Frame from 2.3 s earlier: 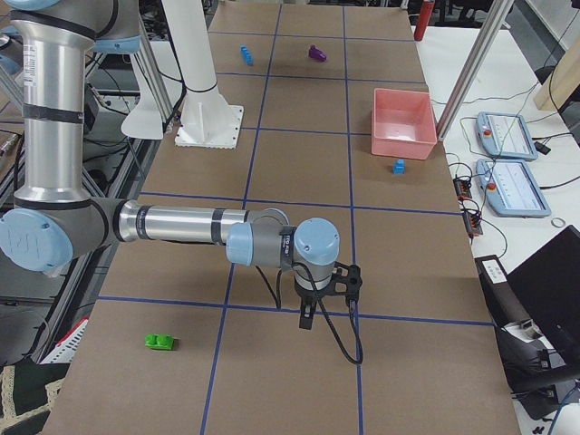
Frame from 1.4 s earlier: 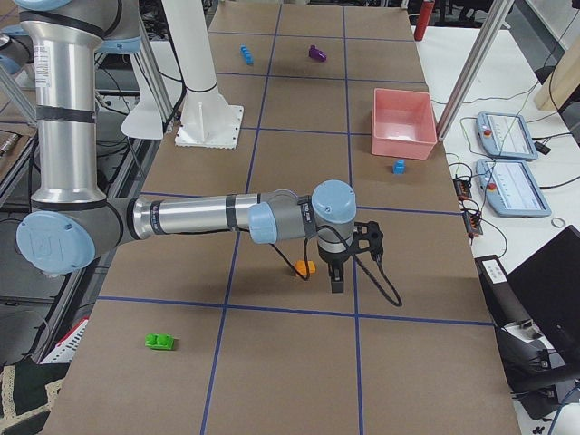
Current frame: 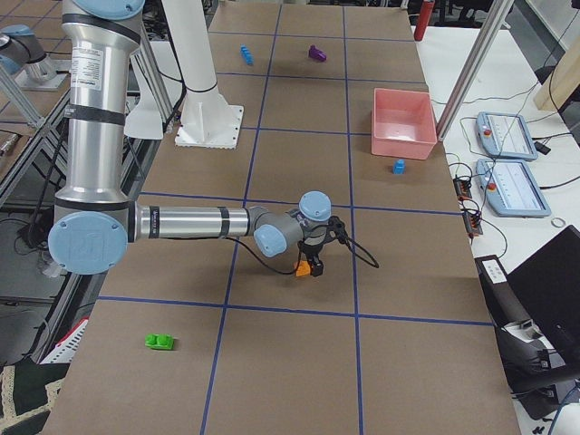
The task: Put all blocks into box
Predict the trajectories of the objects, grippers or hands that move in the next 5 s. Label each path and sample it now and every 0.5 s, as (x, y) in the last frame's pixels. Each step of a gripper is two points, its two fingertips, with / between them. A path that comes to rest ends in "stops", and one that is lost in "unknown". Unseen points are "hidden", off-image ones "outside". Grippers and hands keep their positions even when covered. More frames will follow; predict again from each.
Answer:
orange block: (305, 268) (305, 268) (320, 255) (336, 241) (352, 205) (366, 160) (381, 116) (386, 112) (391, 109) (393, 111) (387, 130)
robot's left gripper: (335, 0)/(331, 6) (336, 0)/(331, 6) outside/(331, 6) (339, 1)/(334, 7) (330, 16)/(324, 22) (324, 31)/(319, 38) (323, 41)/(318, 49) (319, 48)/(313, 55) (317, 51)/(311, 57) stops
robot's right gripper: (303, 251)/(313, 273) (298, 260)/(304, 276) (302, 262)/(305, 271) (326, 243)/(328, 253) (355, 191)/(357, 201) (365, 137)/(365, 146) (378, 113)/(377, 120) (385, 106)/(384, 113) (391, 106)/(391, 112) (391, 105)/(392, 111) (396, 105)/(397, 112)

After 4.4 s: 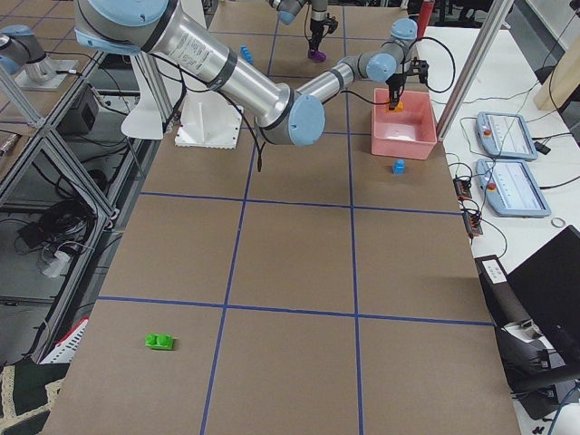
orange block: (395, 106) (388, 125) (385, 131) (384, 130) (383, 129) hidden hidden hidden hidden hidden hidden
purple block: (317, 53) (317, 53) (329, 48) (350, 40) (371, 32) (375, 40) (377, 48) (379, 49) (382, 52) (386, 55) (389, 56)
robot's left gripper: (315, 53)/(312, 57) (315, 53)/(312, 56) (321, 44)/(319, 46) (345, 27)/(345, 28) (366, 32)/(369, 33) (371, 47)/(374, 48) (372, 49)/(375, 50) (373, 50)/(377, 51) (375, 53)/(379, 54) (378, 54)/(381, 55) (386, 59)/(390, 61)
robot's right gripper: (391, 104)/(391, 110) (394, 106)/(395, 112) (406, 95)/(407, 110) (406, 109)/(410, 127) (395, 137)/(402, 153) (396, 152)/(404, 167) (396, 158)/(404, 174) (397, 159)/(405, 175) (398, 161)/(405, 175) (398, 166)/(402, 174) (405, 162)/(408, 168)

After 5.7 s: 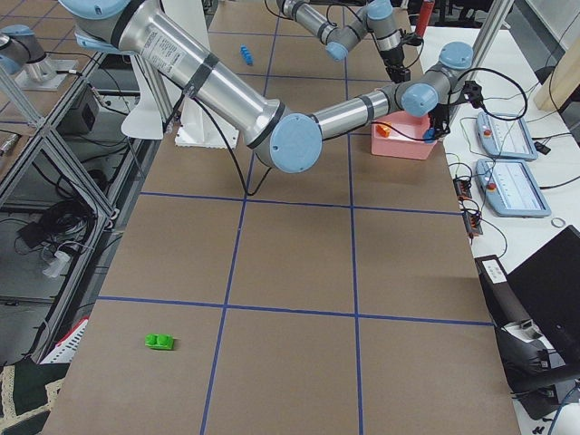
small blue block: (430, 135) (420, 112) (412, 109) (406, 117) (399, 126) (398, 129) stops
robot's left gripper: (402, 93)/(406, 95) (407, 98)/(413, 101) (395, 69)/(404, 74) (375, 27)/(380, 31) (331, 18)/(332, 23) (296, 24)/(292, 30) (279, 35)/(270, 42) (265, 44)/(254, 51) (258, 46)/(246, 53) (256, 48)/(244, 54) (250, 51)/(237, 57)
robot's right gripper: (432, 131)/(435, 138) (424, 105)/(427, 113) (411, 94)/(413, 100) (405, 99)/(407, 105) (400, 105)/(402, 110) (398, 95)/(403, 110) (402, 89)/(406, 106) (400, 100)/(404, 118) (385, 106)/(390, 124) (367, 122)/(372, 139) (361, 140)/(365, 159)

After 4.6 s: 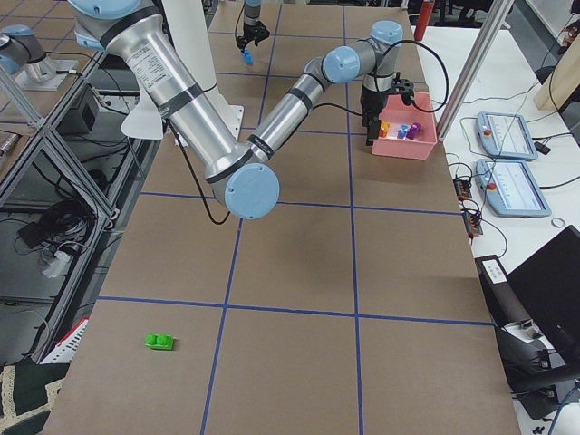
long blue block: (246, 55) (246, 55) (246, 55) (246, 55) (246, 55) (246, 53) (266, 50) (290, 46) (315, 43) (340, 44) (365, 46)
robot's left gripper: (255, 48)/(243, 55) (248, 52)/(235, 58) (247, 53)/(235, 60) (249, 53)/(237, 60) (247, 57)/(241, 60) (248, 53)/(244, 56) (257, 46)/(255, 47) (283, 44)/(281, 46) (318, 40)/(317, 42) (354, 36)/(355, 38) (374, 41)/(377, 43)
robot's right gripper: (365, 127)/(369, 145) (361, 143)/(365, 161) (362, 142)/(366, 161) (363, 141)/(367, 160) (363, 142)/(367, 161) (365, 147)/(370, 167) (340, 182)/(348, 204) (299, 223)/(306, 248) (257, 265)/(260, 294) (215, 294)/(215, 325) (181, 323)/(179, 355)

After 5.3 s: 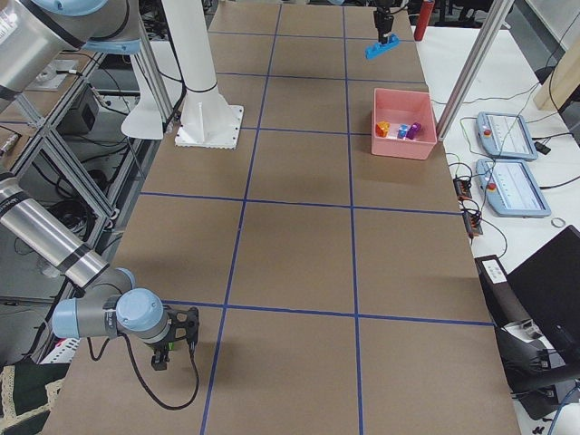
long blue block: (382, 47) (383, 46) (384, 46) (385, 44) (386, 40) (387, 37) (386, 36) (394, 53) (402, 71) (405, 94) (408, 117)
green block: (159, 342) (159, 342) (159, 342) (159, 342) hidden hidden (159, 342) hidden hidden hidden (191, 298)
robot's left gripper: (381, 43)/(384, 45) (382, 44)/(385, 46) (382, 44)/(385, 46) (383, 41)/(386, 43) (386, 35)/(388, 37) (385, 34)/(388, 35) (385, 33)/(388, 35) (387, 37)/(389, 39) (399, 68)/(403, 70) (404, 87)/(410, 89) (399, 85)/(411, 91)
robot's right gripper: (169, 327)/(167, 360) (165, 326)/(162, 359) (164, 326)/(160, 359) (164, 325)/(161, 357) (168, 329)/(164, 361) (164, 331)/(160, 363) (161, 330)/(157, 355) (165, 334)/(163, 346) (169, 323)/(167, 334) (175, 310)/(173, 322) (187, 294)/(186, 306)

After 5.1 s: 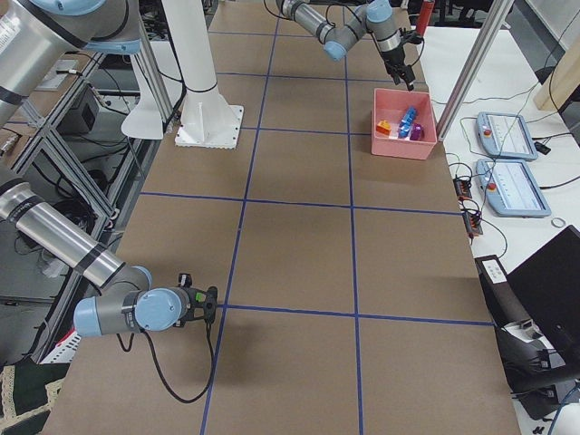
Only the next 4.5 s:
green block: (191, 298) hidden hidden (328, 217) (361, 176) (394, 136) (417, 105) (411, 104) (397, 121) (387, 133)
robot's left gripper: (398, 85)/(410, 91) (382, 72)/(393, 82) (365, 58)/(373, 68) (348, 46)/(354, 56) (333, 36)/(333, 48) (329, 33)/(328, 46) (331, 23)/(328, 36) (337, 19)/(335, 32) (344, 9)/(340, 22) (344, 4)/(340, 17)
robot's right gripper: (190, 291)/(189, 302) (222, 261)/(220, 272) (269, 250)/(268, 261) (342, 203)/(342, 214) (383, 140)/(384, 149) (407, 106)/(408, 113) (418, 104)/(419, 111) (414, 98)/(416, 108) (410, 93)/(417, 109) (389, 146)/(400, 163)

